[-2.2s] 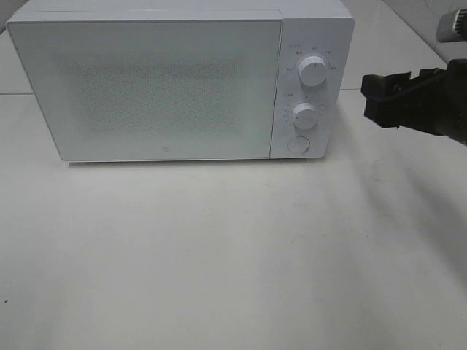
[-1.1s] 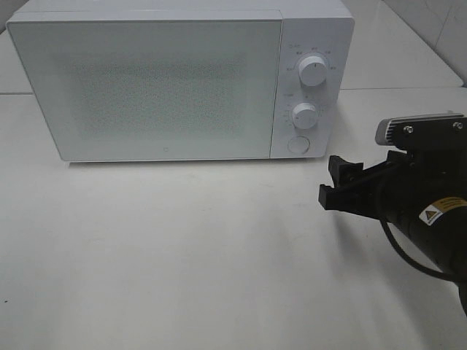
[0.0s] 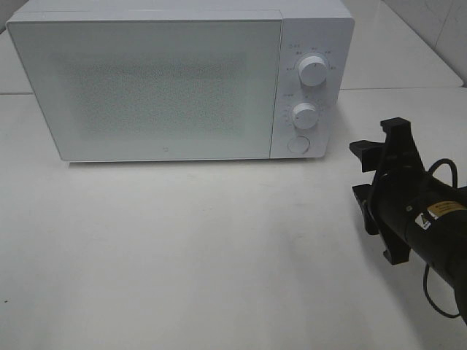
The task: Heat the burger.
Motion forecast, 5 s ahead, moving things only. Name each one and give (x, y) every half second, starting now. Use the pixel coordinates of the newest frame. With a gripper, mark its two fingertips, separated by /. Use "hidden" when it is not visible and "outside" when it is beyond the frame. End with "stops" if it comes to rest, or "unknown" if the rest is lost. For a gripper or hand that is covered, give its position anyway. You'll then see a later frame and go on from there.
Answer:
white microwave door: (152, 90) (152, 90) (152, 90) (152, 90) (152, 90) (152, 90) (152, 90) (152, 90) (152, 90) (152, 90) (136, 121)
right gripper: (354, 189)/(351, 147) (350, 182)/(349, 175) (331, 182)/(330, 176) (304, 175)/(302, 168) (296, 173)/(294, 167) (295, 165)/(293, 159) (295, 154)/(294, 148) (294, 148)/(293, 142) stops

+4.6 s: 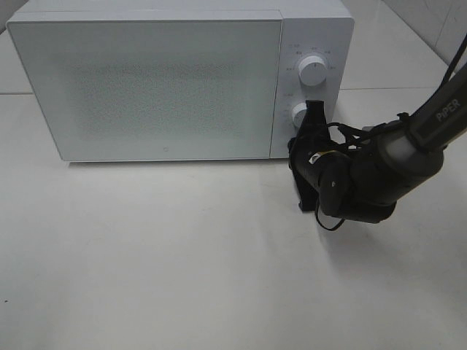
white microwave door: (152, 90) (133, 129) (104, 152) (92, 160) stops
right gripper: (291, 147)/(290, 141) (291, 145)/(290, 139) (296, 144)/(295, 138) (297, 154)/(296, 149) (300, 191)/(299, 186) (313, 214)/(314, 208) (339, 233)/(343, 230) (347, 238)/(355, 236) (351, 228)/(351, 210) (352, 217)/(361, 192) (331, 206)/(340, 183)

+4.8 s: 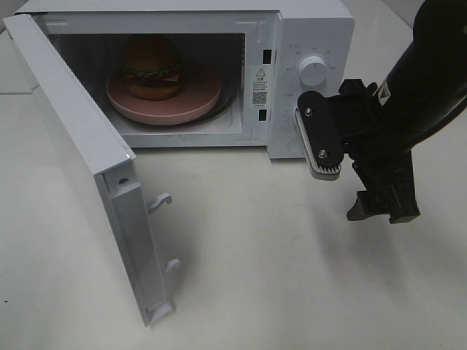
pink plate: (163, 93) (163, 93) (163, 93) (163, 93) (163, 93) (163, 93) (163, 93) (168, 94) (175, 96) (182, 99) (178, 101)
burger: (153, 67) (153, 67) (153, 67) (153, 67) (153, 67) (153, 67) (153, 67) (160, 67) (170, 68) (178, 70) (172, 71)
right gripper: (348, 218)/(358, 194) (305, 188)/(313, 166) (261, 160)/(267, 141) (227, 148)/(232, 131) (205, 147)/(209, 129) (194, 142)/(197, 124) (189, 137)/(191, 118) (190, 128)/(190, 117) (195, 127)/(195, 119) (200, 130)/(200, 122) (202, 132)/(202, 124)

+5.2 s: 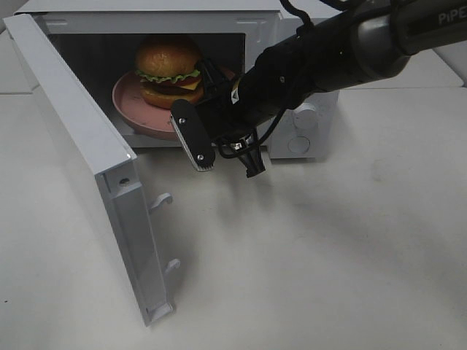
pink plate: (176, 101) (185, 122) (210, 128) (239, 129) (279, 143) (335, 168) (392, 174) (442, 168) (462, 154) (466, 149) (466, 150)
burger: (170, 72) (177, 90) (203, 90) (234, 87) (271, 95) (320, 116) (374, 121) (431, 116) (460, 113) hidden hidden
right gripper: (203, 133)/(203, 125) (220, 160)/(219, 150) (249, 169)/(249, 159) (282, 174)/(281, 163) (327, 199)/(321, 185) (384, 235)/(375, 219) outside outside outside outside outside

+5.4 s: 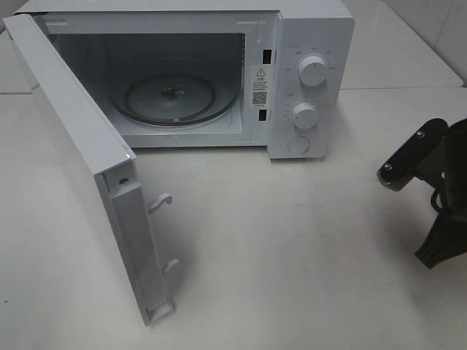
right gripper: (466, 208)/(463, 198) (466, 223)/(463, 214) (465, 244)/(463, 235) (465, 251)/(460, 234) (464, 258)/(457, 232) outside outside outside outside outside outside

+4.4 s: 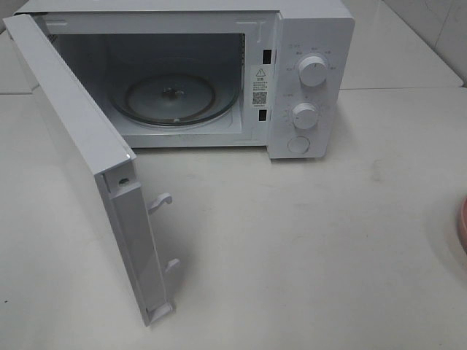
white microwave door: (92, 160) (92, 160) (92, 160) (92, 160) (92, 160) (92, 160) (92, 160) (92, 160) (92, 160) (92, 160) (113, 143)

